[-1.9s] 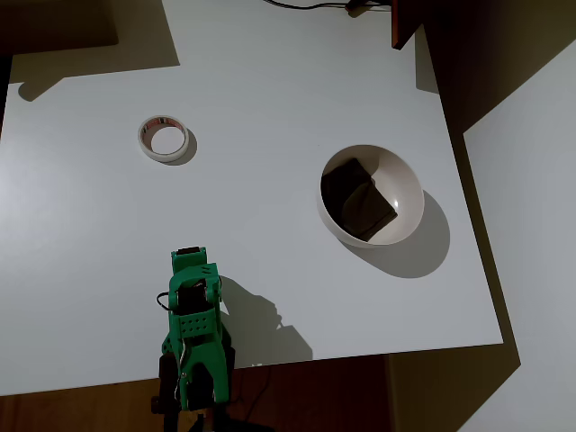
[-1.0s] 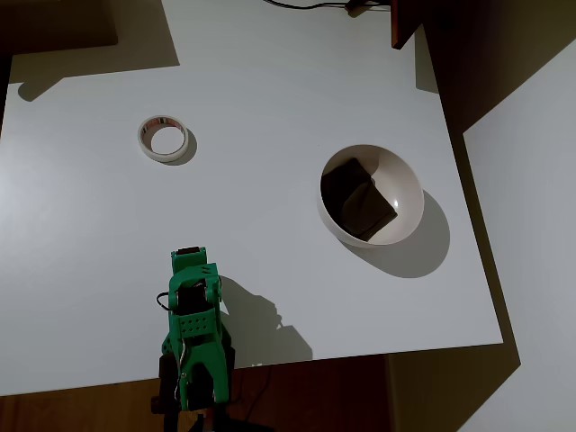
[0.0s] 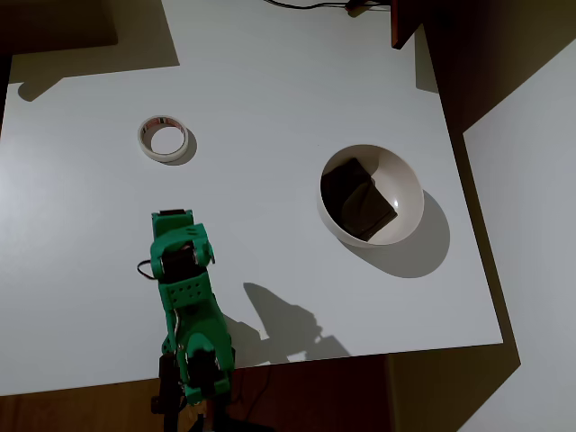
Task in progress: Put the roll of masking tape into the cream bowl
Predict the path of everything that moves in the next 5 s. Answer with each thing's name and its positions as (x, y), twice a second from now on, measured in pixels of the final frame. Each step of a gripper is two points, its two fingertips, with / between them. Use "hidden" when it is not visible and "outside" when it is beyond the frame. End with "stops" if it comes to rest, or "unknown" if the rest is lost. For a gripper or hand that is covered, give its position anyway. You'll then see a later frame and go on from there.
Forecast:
roll of masking tape: (164, 139) (164, 139) (164, 139) (164, 139) (164, 139) (164, 139) (164, 139) (164, 139) (164, 139) (158, 143) (150, 148)
gripper: (172, 220)/(172, 220) (169, 173)/(169, 173) (167, 161)/(167, 148) (170, 162)/(171, 143) (179, 161)/(181, 142) (172, 165)/(174, 147) (177, 162)/(179, 138) (175, 167)/(176, 139) (175, 172)/(175, 146) (154, 174)/(152, 161) (152, 174)/(152, 171)

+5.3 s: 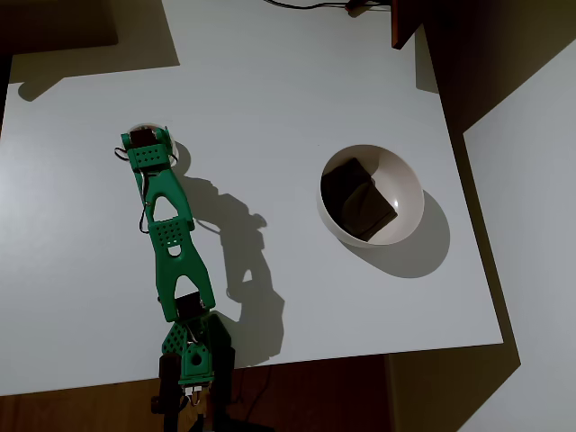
roll of masking tape: (149, 147) (183, 123) (216, 98) (340, 145) (386, 175) (378, 191) (364, 203) stops
gripper: (153, 170)/(153, 166) (144, 141)/(143, 137) (198, 126)/(199, 122) (325, 169)/(328, 166) (376, 192)/(379, 190) (363, 203)/(366, 201) (363, 199)/(372, 194) (318, 159)/(318, 159) (209, 143)/(209, 143) (186, 203)/(186, 203) (189, 229)/(189, 229)

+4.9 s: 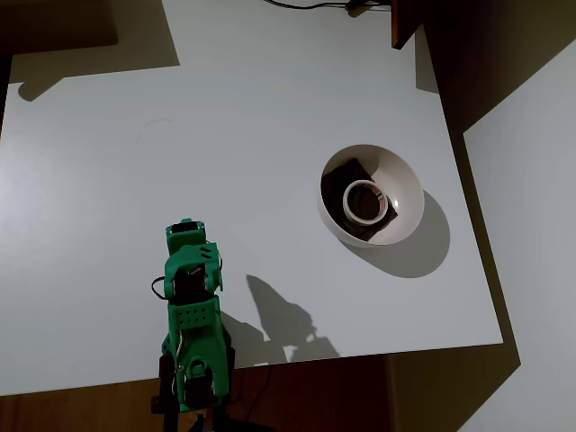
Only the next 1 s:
gripper: (189, 223)/(189, 223) (192, 249)/(192, 249) (193, 256)/(193, 256)

